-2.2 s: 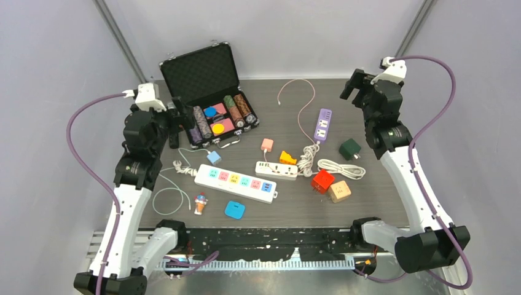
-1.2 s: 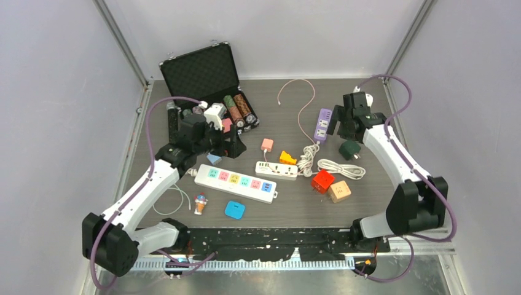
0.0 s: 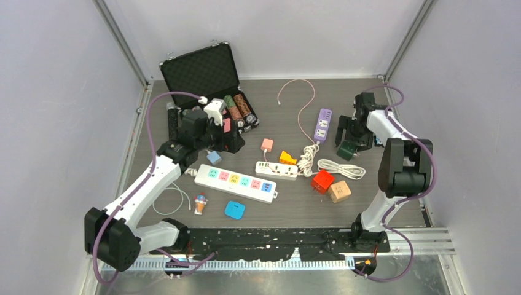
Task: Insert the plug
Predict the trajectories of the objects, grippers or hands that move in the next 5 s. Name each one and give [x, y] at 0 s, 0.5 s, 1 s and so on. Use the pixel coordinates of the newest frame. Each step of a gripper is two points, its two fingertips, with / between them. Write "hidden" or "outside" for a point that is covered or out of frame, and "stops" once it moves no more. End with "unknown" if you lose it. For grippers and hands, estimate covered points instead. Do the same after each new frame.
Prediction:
dark green cube plug: [347, 150] [343, 148] [288, 118] [259, 100] [258, 105] [259, 108] [259, 111] hidden hidden [320, 101] [312, 110]
robot's left gripper: [224, 137]/[244, 141] [224, 137]/[244, 141] [231, 114]/[250, 125] [244, 100]/[258, 125] [252, 96]/[263, 118] [255, 99]/[263, 115] [252, 107]/[262, 121] [254, 111]/[263, 126] [255, 112]/[263, 127] [244, 105]/[263, 128] [228, 123]/[251, 136]
robot's right gripper: [337, 146]/[357, 151] [336, 146]/[352, 150] [281, 122]/[290, 123] [262, 101]/[258, 101] [262, 106]/[256, 106] [259, 103]/[255, 107] [260, 102]/[273, 103] [254, 122]/[271, 116] [257, 121]/[268, 117] [289, 111]/[301, 108] [314, 107]/[329, 109]

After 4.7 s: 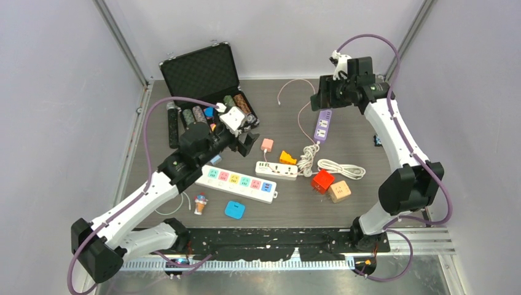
dark green cube plug: [320, 101] [305, 119] [321, 121] [321, 111] hidden hidden hidden hidden hidden hidden hidden
robot's left gripper: [238, 114]/[259, 133] [216, 131]/[239, 137] [224, 148]/[244, 152] [224, 147]/[244, 151] [222, 154]/[241, 158] [220, 156]/[240, 160] [220, 156]/[239, 160] stops
robot's right gripper: [314, 104]/[329, 102] [302, 119]/[317, 121] [314, 120]/[329, 126] [317, 105]/[324, 117] [318, 109]/[320, 123] [322, 110]/[322, 123] stops

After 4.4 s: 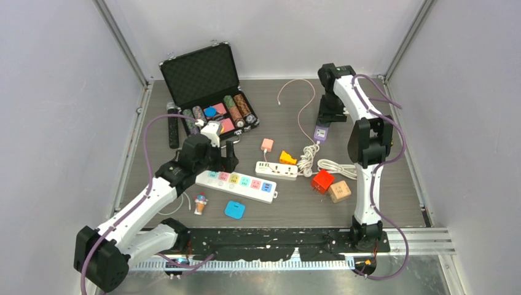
robot's left gripper: [218, 157]/[237, 160] [216, 156]/[236, 159] [215, 155]/[235, 159] [213, 154]/[235, 158] [209, 153]/[232, 157] [207, 153]/[230, 157] [207, 153]/[230, 157] [207, 154]/[230, 158] [207, 154]/[230, 158] [207, 154]/[230, 158] [224, 151]/[244, 154]
robot's right gripper: [324, 112]/[322, 125] [322, 114]/[320, 126] [322, 114]/[321, 126] [323, 106]/[326, 125] [323, 100]/[334, 118] [320, 109]/[340, 117] [316, 110]/[334, 114] [317, 114]/[331, 116] [317, 114]/[331, 116] [315, 89]/[337, 94] [306, 154]/[320, 157]

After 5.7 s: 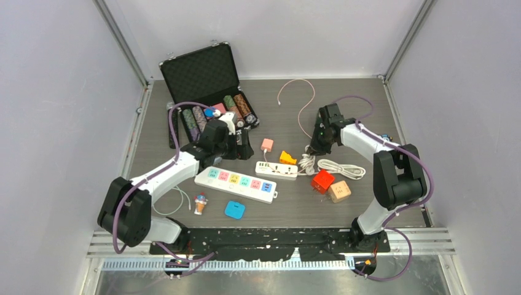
dark green cube plug: hidden [324, 117] [324, 117] hidden [324, 117] [324, 117] hidden [324, 117] [325, 115] [329, 107] [330, 107]
small white power strip: [276, 170] [276, 170] [276, 170] [276, 170] [276, 170] [276, 170] [276, 170] [276, 170] [277, 168] [284, 153] [286, 152]
pink charger: [267, 144] [267, 144] [267, 144] [268, 144] [269, 142] [269, 142] [269, 142] [269, 142] [270, 141] [271, 137] [274, 134]
thin pink cable: [298, 114] [298, 114] [298, 114] [295, 112] [289, 107] [291, 106] [291, 106] [291, 106] [291, 106] [292, 103] [293, 102]
yellow-orange toy block: [287, 158] [287, 158] [287, 158] [288, 157] [291, 155] [291, 155] [291, 155] [291, 155] hidden [293, 144] [294, 143]
knotted white cord: [308, 161] [309, 159] [309, 161] [308, 160] [310, 158] [310, 158] [310, 158] hidden hidden [318, 151] [319, 150]
robot's left gripper: [234, 150]/[253, 152] [234, 149]/[253, 150] [234, 149]/[253, 150] [232, 146]/[251, 147] [230, 147]/[250, 148] [234, 153]/[250, 155] [242, 165]/[256, 167] [251, 170]/[263, 172] [258, 168]/[265, 169] [265, 168]/[271, 169] [260, 148]/[272, 150]
robot's right gripper: [307, 153]/[311, 154] [307, 142]/[319, 147] [308, 152]/[318, 156] [310, 142]/[311, 142] [304, 101]/[305, 101] [297, 100]/[317, 102] [300, 146]/[321, 147] [288, 172]/[300, 171] [290, 178]/[299, 177] [299, 160]/[308, 159] [307, 158]/[332, 161]

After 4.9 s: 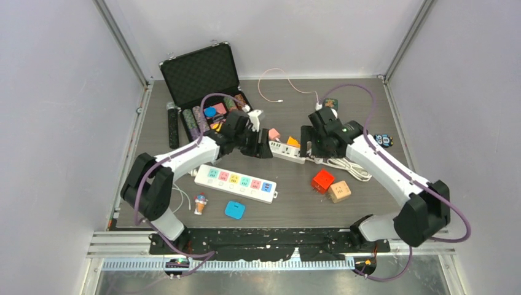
red cube plug: [322, 181] [322, 182] [318, 180] [313, 174] [297, 154] [277, 127] [275, 112] [273, 105] [270, 110] [264, 119] [266, 125]
robot's left gripper: [260, 152]/[271, 155] [262, 145]/[276, 145] [267, 151]/[278, 150] [268, 163]/[277, 163] [254, 132]/[273, 136] [248, 127]/[267, 137] [257, 109]/[276, 118] [261, 104]/[277, 108] [266, 109]/[275, 112] [260, 114]/[266, 129] [262, 116]/[267, 134]
robot's right gripper: [304, 155]/[328, 156] [313, 174]/[337, 182] [309, 173]/[328, 181] [306, 170]/[322, 173] [290, 150]/[305, 152] [275, 123]/[289, 122] [270, 102]/[285, 103] [268, 100]/[283, 105] [264, 101]/[286, 109] [279, 95]/[299, 95] [264, 110]/[281, 102]

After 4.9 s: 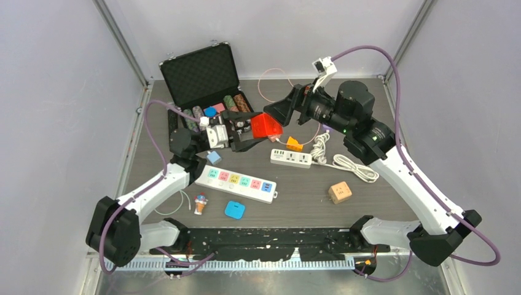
red cube plug: [266, 125] [266, 126] [266, 126] [266, 123] [266, 122] [268, 125] [269, 127] [271, 127] [272, 131] stops
robot's left gripper: [262, 116]/[267, 135] [262, 116]/[267, 135] [262, 118]/[267, 136] [256, 99]/[269, 126] [261, 110]/[272, 139] [262, 118]/[268, 132] [262, 118]/[269, 135] [265, 121]/[271, 138] [266, 125]/[272, 141] [269, 131]/[274, 147] [272, 132]/[274, 148]
robot's right gripper: [265, 107]/[283, 100] [256, 125]/[272, 116] [256, 127]/[268, 125] [259, 112]/[268, 125] [262, 109]/[268, 128] [263, 113]/[269, 132] [264, 115]/[270, 133] [269, 110]/[276, 134] [276, 112]/[286, 125] [282, 129]/[290, 118] [274, 140]/[274, 116]

